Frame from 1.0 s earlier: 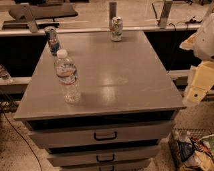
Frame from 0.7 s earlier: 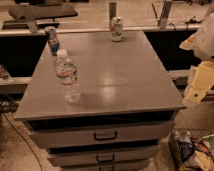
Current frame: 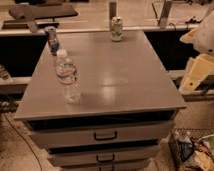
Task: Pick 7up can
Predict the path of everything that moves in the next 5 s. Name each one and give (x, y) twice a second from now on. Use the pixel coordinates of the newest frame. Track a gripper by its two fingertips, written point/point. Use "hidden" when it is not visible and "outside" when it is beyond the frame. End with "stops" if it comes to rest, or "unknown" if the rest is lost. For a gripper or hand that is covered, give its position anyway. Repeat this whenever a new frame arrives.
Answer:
robot gripper: (183, 91)/(181, 39) (170, 69)/(177, 28) (154, 56)/(166, 21) (152, 57)/(165, 22) (143, 58)/(159, 25) (131, 50)/(151, 26) (120, 39)/(141, 23) (112, 31)/(133, 20) (106, 27)/(127, 19) (110, 27)/(121, 22) (111, 27)/(120, 22)

